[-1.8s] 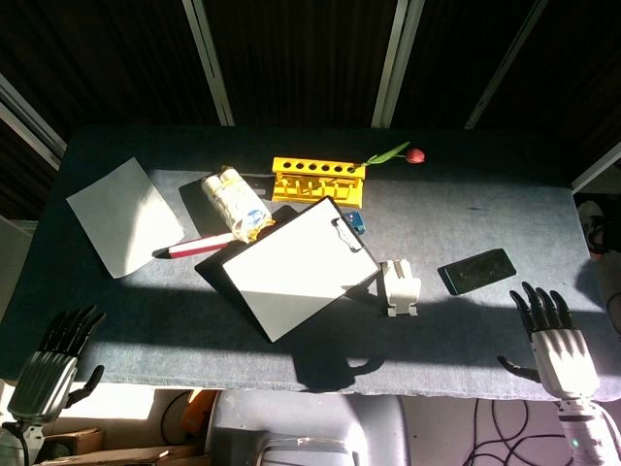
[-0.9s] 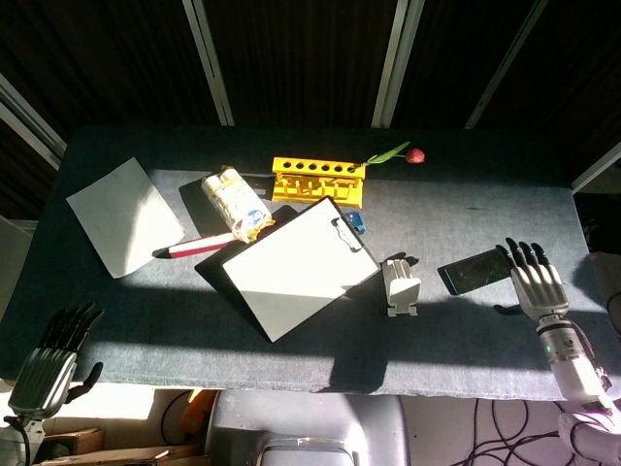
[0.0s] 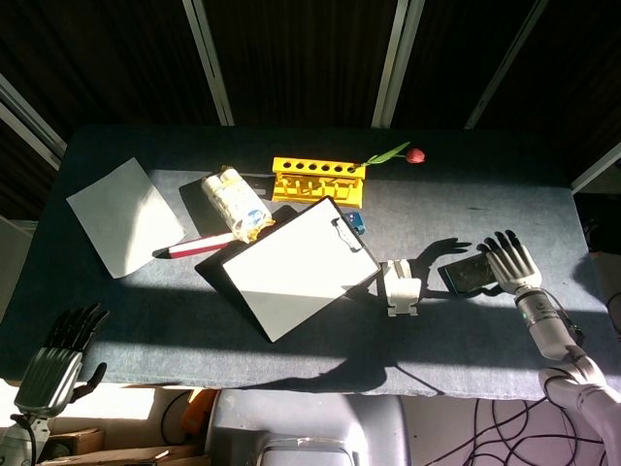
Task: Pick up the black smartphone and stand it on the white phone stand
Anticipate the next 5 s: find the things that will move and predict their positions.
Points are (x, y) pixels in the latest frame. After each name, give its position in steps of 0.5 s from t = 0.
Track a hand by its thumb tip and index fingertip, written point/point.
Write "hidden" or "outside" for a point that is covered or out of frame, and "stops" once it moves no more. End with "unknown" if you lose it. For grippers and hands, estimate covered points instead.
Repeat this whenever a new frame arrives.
black smartphone: (477, 271) (477, 271) (478, 271) (479, 264) (474, 249) (451, 237) (421, 246) (409, 262) (412, 268) (417, 269) (410, 273)
left robot hand: (104, 364)/(108, 312) (105, 363)/(110, 311) (106, 363)/(112, 311) (107, 364)/(113, 312) (108, 365)/(114, 312) (109, 366)/(115, 313) (110, 367)/(118, 315) (112, 369)/(120, 316) (114, 370)/(123, 319) stops
right robot hand: (482, 290)/(477, 247) (482, 290)/(477, 250) (483, 290)/(478, 250) (481, 283)/(475, 244) (477, 269)/(462, 233) (464, 254)/(432, 231) (440, 254)/(399, 239) (429, 265)/(388, 250) (432, 270)/(391, 256) (436, 272)/(396, 256) (429, 276)/(391, 261)

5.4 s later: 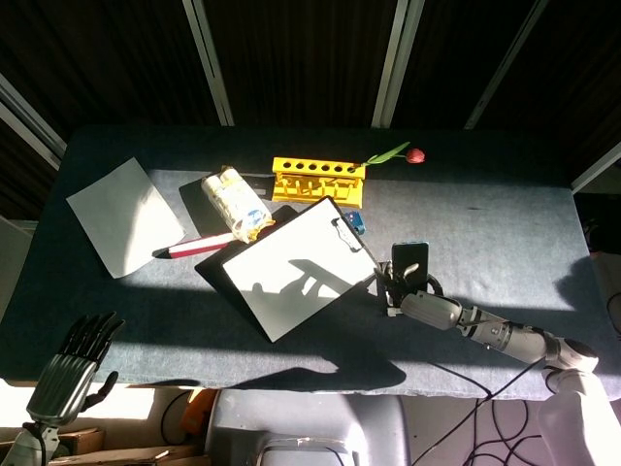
left robot hand: (115, 373)/(124, 321) (109, 373)/(115, 321) (108, 373)/(115, 321) (108, 374)/(115, 322) (108, 375)/(116, 323) (109, 376)/(117, 324) (109, 376)/(117, 325) (107, 376)/(115, 324) (106, 376)/(113, 323) stops
right robot hand: (429, 277)/(389, 264) (431, 280)/(389, 261) (426, 282)/(385, 263) (426, 283)/(384, 264) (428, 282)/(383, 263) (425, 287)/(378, 269) (423, 294)/(375, 280) (420, 296)/(372, 282) (416, 298)/(370, 281) stops

